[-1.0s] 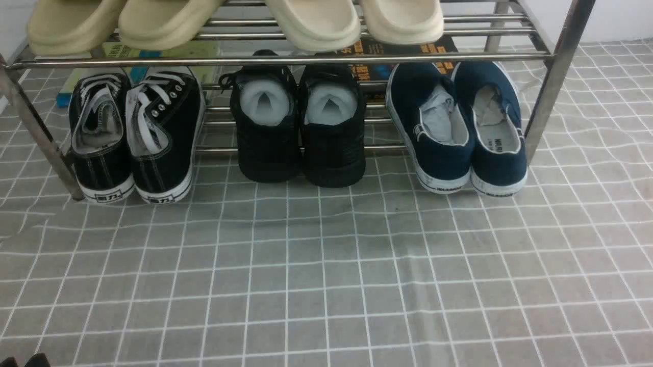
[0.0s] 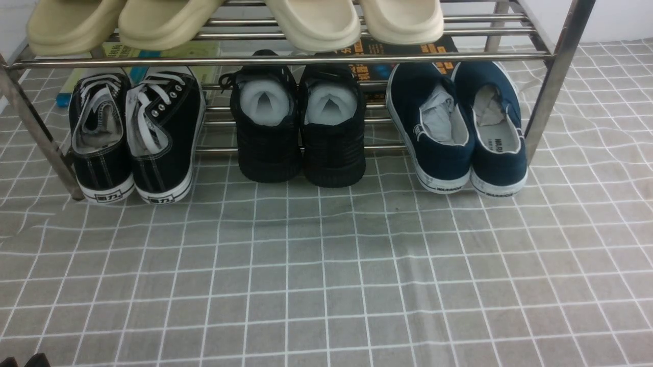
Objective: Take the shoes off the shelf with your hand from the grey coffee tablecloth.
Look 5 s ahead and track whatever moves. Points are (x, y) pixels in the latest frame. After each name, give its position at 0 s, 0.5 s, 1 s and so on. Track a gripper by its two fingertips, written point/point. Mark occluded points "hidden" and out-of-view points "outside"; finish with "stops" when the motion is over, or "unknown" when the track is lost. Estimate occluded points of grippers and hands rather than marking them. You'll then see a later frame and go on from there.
navy slip-on shoe: (432, 126) (432, 126) (432, 126) (432, 126) (431, 127) (431, 128) (432, 176) (433, 235) (422, 277) (405, 286) (406, 283)
robot's right gripper: outside outside outside (496, 223)/(506, 221) (421, 150)/(446, 137) (418, 158)/(424, 154) (442, 134)/(445, 132) (448, 238)/(452, 236) (394, 309)/(402, 304) (414, 203)/(462, 180) (456, 147)/(494, 134)

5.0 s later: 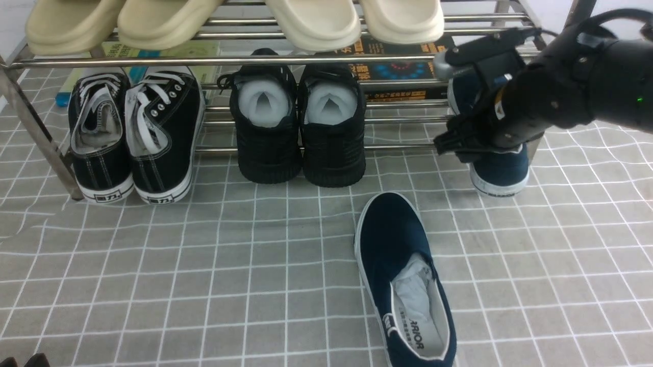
navy slip-on shoe: (492, 127) (494, 183) (495, 281) (488, 282) (483, 282) stops
robot's right gripper: (456, 147)/(494, 134) (494, 193)/(498, 191) (489, 300)/(493, 298) (543, 255)/(564, 244) (645, 276)/(645, 276) (626, 324)/(626, 324) outside outside stops

